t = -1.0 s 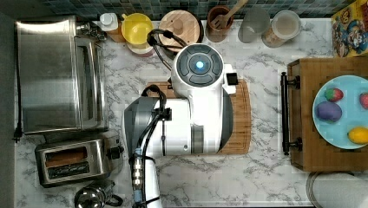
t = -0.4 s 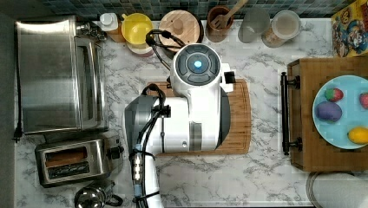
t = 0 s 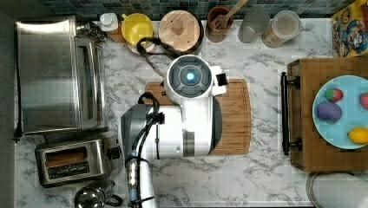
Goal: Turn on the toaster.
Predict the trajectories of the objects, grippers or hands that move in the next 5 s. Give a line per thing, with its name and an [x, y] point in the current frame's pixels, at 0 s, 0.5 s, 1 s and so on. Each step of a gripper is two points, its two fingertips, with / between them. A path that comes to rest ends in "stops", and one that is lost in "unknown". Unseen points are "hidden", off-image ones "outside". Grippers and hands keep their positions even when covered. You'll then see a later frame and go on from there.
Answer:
robot gripper: [189, 100]/[193, 99] [165, 126]/[169, 124] [143, 144]/[147, 141] [120, 153]/[123, 151] [109, 156]/[112, 154] [111, 154]/[115, 152] [113, 153]/[116, 151] [115, 152]/[119, 150] [118, 151]/[122, 148] stops

